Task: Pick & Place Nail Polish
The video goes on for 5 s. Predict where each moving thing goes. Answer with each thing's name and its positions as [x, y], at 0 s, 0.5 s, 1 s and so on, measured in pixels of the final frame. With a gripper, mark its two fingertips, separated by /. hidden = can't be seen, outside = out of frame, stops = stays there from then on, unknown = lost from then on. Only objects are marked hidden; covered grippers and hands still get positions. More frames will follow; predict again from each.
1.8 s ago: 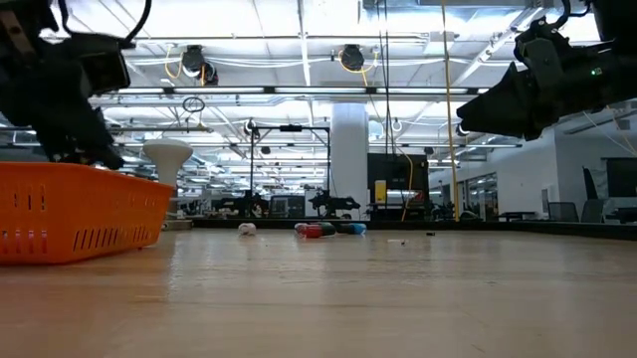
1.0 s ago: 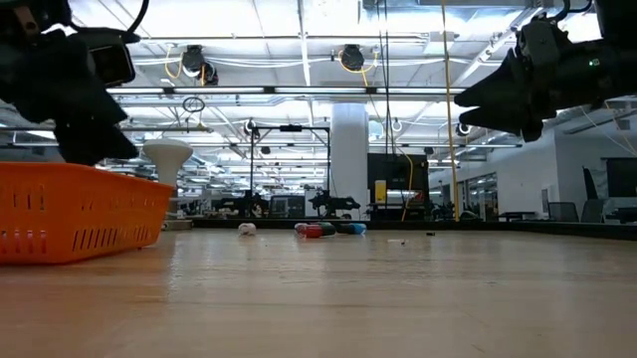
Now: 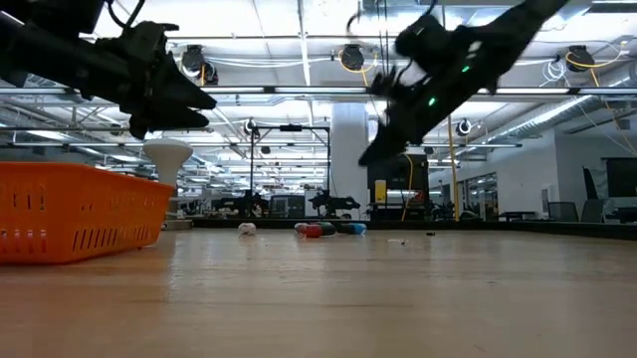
blue nail polish bottle: [351, 229] [353, 229] [354, 229] [351, 207] [336, 158] [325, 134] [331, 131] [330, 124] [329, 120] [327, 115] [324, 109]
robot's left gripper: [212, 120]/[217, 104] [212, 125]/[219, 110] [211, 129]/[217, 116] [209, 132]/[217, 117] [234, 117]/[239, 88] [314, 129]/[324, 98] [333, 135]/[344, 106] [333, 139]/[344, 108] [330, 145]/[342, 116] [332, 143]/[341, 113] [339, 118]/[340, 81]
robot's right gripper: [360, 166]/[364, 165] [356, 220]/[355, 216] [373, 246]/[371, 242] [371, 238]/[370, 235] [333, 151]/[332, 145] [324, 141]/[323, 134] [332, 142]/[332, 135] [330, 130]/[331, 122] [328, 124]/[329, 116] [328, 127]/[328, 121] [330, 122]/[328, 117]

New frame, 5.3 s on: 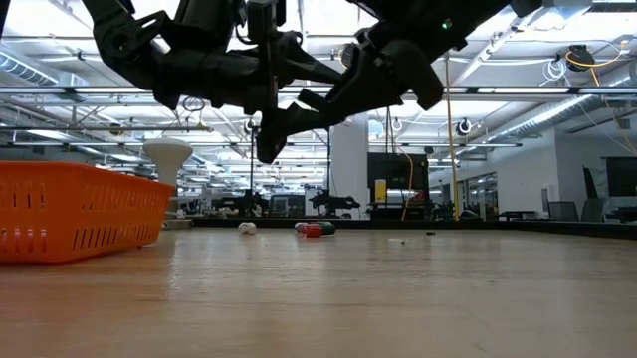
blue nail polish bottle: [324, 107] [318, 96] [315, 88] [312, 79] [309, 71] [214, 69] [119, 67] [62, 66] hidden hidden hidden
robot's left gripper: [339, 119]/[342, 82] [339, 124]/[345, 89] [341, 115]/[342, 107] [326, 127]/[328, 121] [330, 68]/[327, 61] [286, 51]/[282, 44] [137, 63]/[127, 53] [73, 60]/[57, 49] [115, 102]/[84, 77] [147, 88]/[123, 62] [187, 115]/[186, 95]
robot's right gripper: [326, 115]/[325, 109] [317, 104]/[317, 98] [319, 107]/[319, 101] [384, 110]/[390, 102] [436, 122]/[443, 112] [460, 124]/[468, 127] [461, 116]/[469, 121] [458, 109]/[465, 115] [458, 109]/[465, 115] [438, 59]/[449, 81] [401, 108]/[413, 126]

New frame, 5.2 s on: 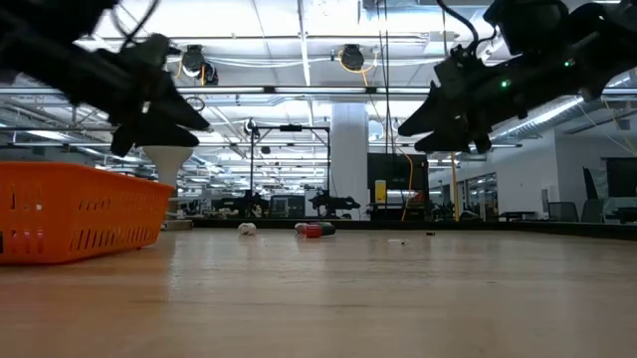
pale pink nail polish bottle: [247, 229] [247, 229] [244, 228] [247, 228] [249, 229] [260, 197] [274, 157] [282, 117] [284, 78] [286, 38] [134, 111]
robot's left gripper: [202, 140]/[209, 126] [254, 180]/[269, 173] [237, 228]/[253, 227] [237, 226]/[250, 229] [244, 251]/[255, 254] [252, 251]/[254, 252] [296, 173]/[298, 171] [314, 112]/[315, 110] [360, 48]/[361, 44] [343, 30]/[342, 25] [145, 120]/[141, 116]
robot's right gripper: [398, 132]/[413, 146] [398, 135]/[413, 148] [398, 135]/[413, 148] [398, 135]/[413, 148] [398, 136]/[413, 149] [399, 137]/[414, 150] [397, 133]/[411, 147] [396, 132]/[409, 147] [370, 93]/[375, 112] [360, 102]/[366, 117] [362, 111]/[367, 125]

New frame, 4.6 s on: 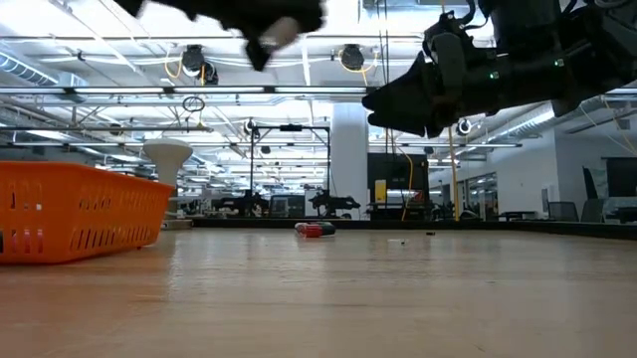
pale pink nail polish bottle: [287, 30] [96, 131] hidden hidden hidden hidden hidden hidden hidden hidden hidden
robot's left gripper: [324, 18]/[323, 12] [127, 140]/[124, 136] [120, 193]/[116, 188] [164, 165]/[160, 156] [267, 112]/[271, 103] [271, 114]/[276, 107] [271, 116]/[276, 110] [273, 141]/[278, 137] stops
robot's right gripper: [361, 106]/[366, 121] [362, 112]/[367, 125] [362, 111]/[367, 125] [361, 112]/[368, 127] [353, 159]/[368, 172] [330, 151]/[344, 160] [311, 206]/[325, 208] [329, 219]/[340, 223] [317, 211]/[329, 212] [328, 226]/[336, 231] [340, 223]/[342, 228]

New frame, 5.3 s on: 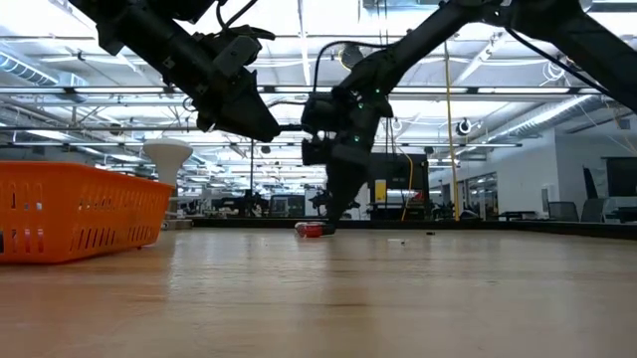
red nail polish bottle: [317, 230] [317, 230] [321, 231] [322, 192] [305, 130] [305, 121] [293, 102] [297, 94] [297, 95] [249, 100] [112, 116]
robot's left gripper: [275, 139]/[280, 133] [275, 139]/[280, 133] [275, 139]/[281, 133] [278, 135]/[286, 125] [297, 107]/[305, 92] [298, 108]/[307, 93] [299, 104]/[307, 88] [300, 103]/[308, 88] [302, 99]/[305, 94] [267, 101]/[269, 98] [122, 114]/[118, 106]
robot's right gripper: [336, 219]/[335, 223] [330, 235]/[322, 231] [353, 253]/[351, 252] [341, 200]/[339, 199] [308, 129]/[307, 127] [313, 131]/[312, 129] [298, 110]/[298, 107] [301, 100]/[302, 97] [301, 99]/[302, 96] [349, 110]/[355, 105] [390, 80]/[397, 87]

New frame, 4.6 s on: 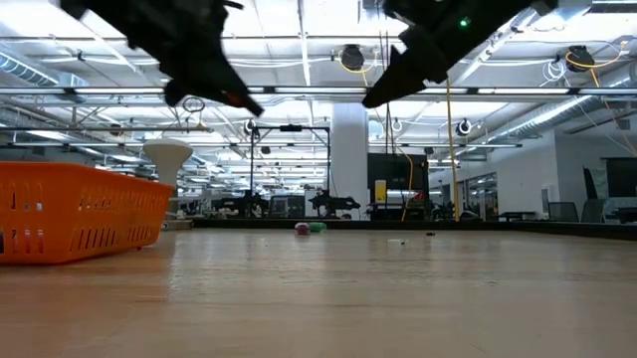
red nail polish bottle: [240, 101] [80, 119] [65, 145] hidden hidden hidden hidden hidden hidden hidden hidden
mauve nail polish bottle: [302, 228] [302, 228] [302, 228] [302, 228] [302, 228] [302, 228] [302, 228] [293, 228] [291, 228] [291, 228] [284, 221]
robot's left gripper: [251, 101]/[253, 97] [88, 120]/[83, 111] [69, 150]/[63, 137] [80, 168]/[51, 114] [175, 126]/[169, 79] [273, 159]/[291, 138] [307, 213]/[329, 207] [284, 223]/[306, 222] [278, 237]/[300, 238] [279, 240]/[295, 242] [285, 234]/[292, 235]
robot's right gripper: [364, 106]/[370, 103] [393, 83]/[399, 89] [392, 81]/[399, 88] [392, 80]/[398, 87] [388, 77]/[395, 86] [388, 78]/[395, 87] [388, 80]/[395, 88] stops

